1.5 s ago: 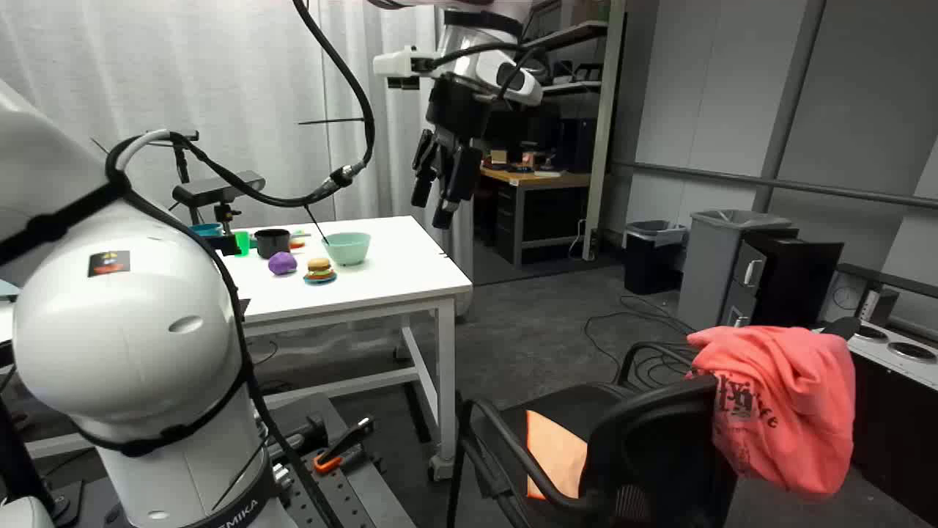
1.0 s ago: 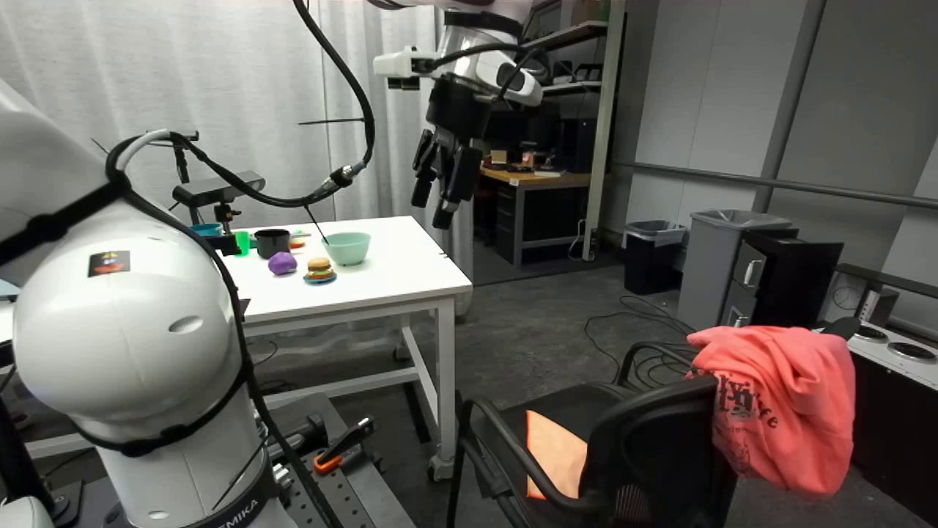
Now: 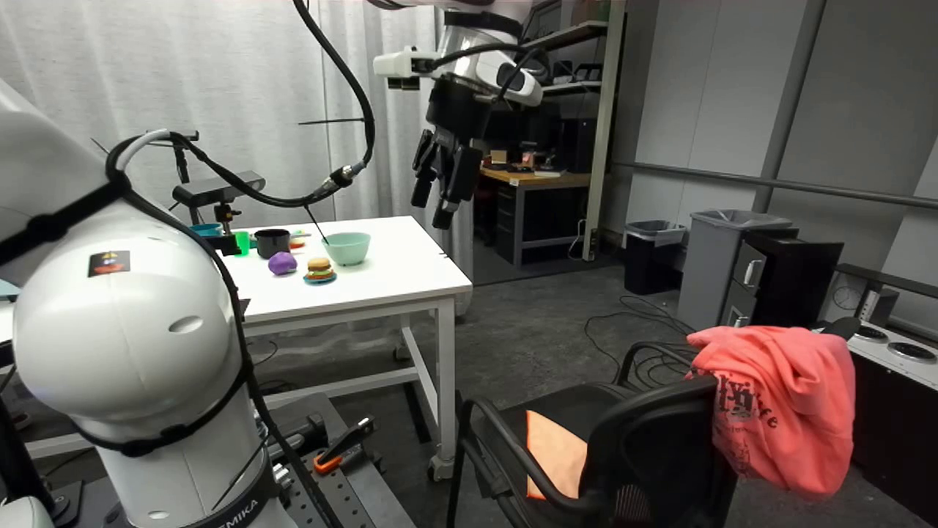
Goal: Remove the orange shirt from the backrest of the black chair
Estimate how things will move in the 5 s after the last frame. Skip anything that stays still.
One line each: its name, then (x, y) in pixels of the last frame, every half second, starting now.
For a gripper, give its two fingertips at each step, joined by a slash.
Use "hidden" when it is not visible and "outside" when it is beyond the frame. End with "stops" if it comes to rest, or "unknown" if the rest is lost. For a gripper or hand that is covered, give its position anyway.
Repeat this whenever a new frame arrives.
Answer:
gripper: (442, 227)/(421, 208) (444, 227)/(422, 208) (497, 208)/(467, 196) (592, 172)/(547, 168) (704, 173)/(641, 179) (740, 225)/(672, 238) (750, 237)/(681, 252) (742, 250)/(675, 263) (749, 271)/(683, 292) (742, 305)/(681, 330) (747, 325)/(691, 353)

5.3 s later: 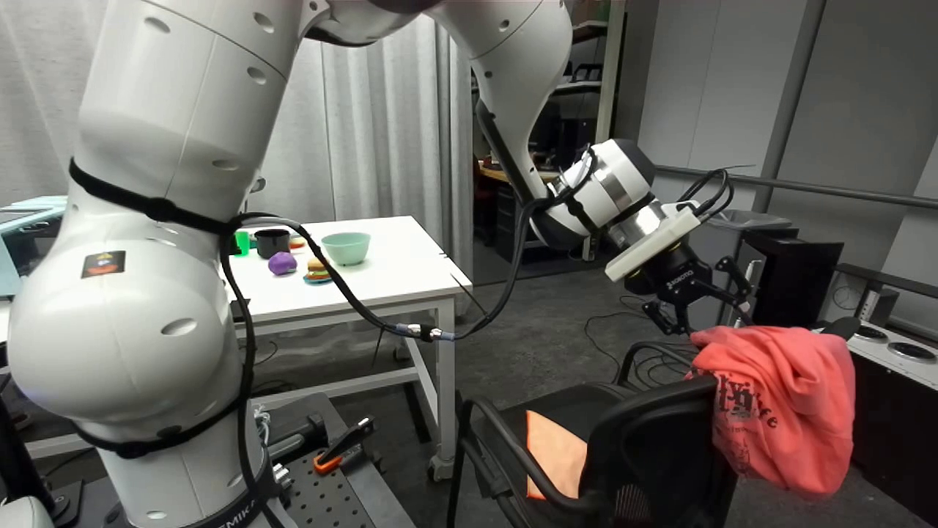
orange shirt: (780, 402) (777, 399) (763, 378) (737, 359) (667, 346) (615, 321) (562, 295) (553, 297) (577, 352) (569, 389) (581, 397)
gripper: (751, 326)/(707, 348) (745, 331)/(734, 336) (718, 300)/(716, 301) (644, 240)/(643, 240) (590, 203)/(588, 203) (564, 172)/(563, 172) (547, 170)/(546, 170) (573, 169)/(572, 169) (593, 219)/(592, 219) (578, 304)/(577, 304) (609, 281)/(608, 280)

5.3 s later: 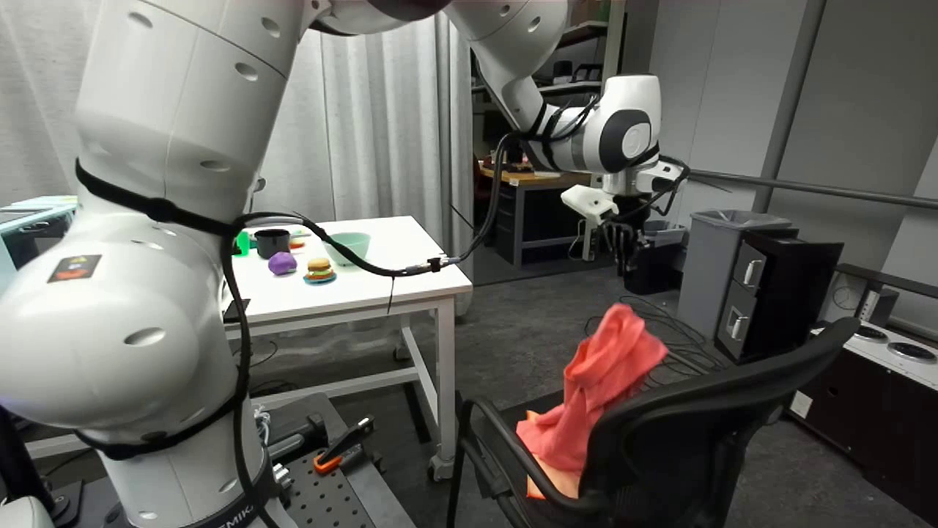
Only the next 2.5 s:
orange shirt: (594, 396) (575, 446) stops
gripper: (628, 278)/(624, 275) (658, 279)/(638, 267) (674, 276)/(644, 261) stops

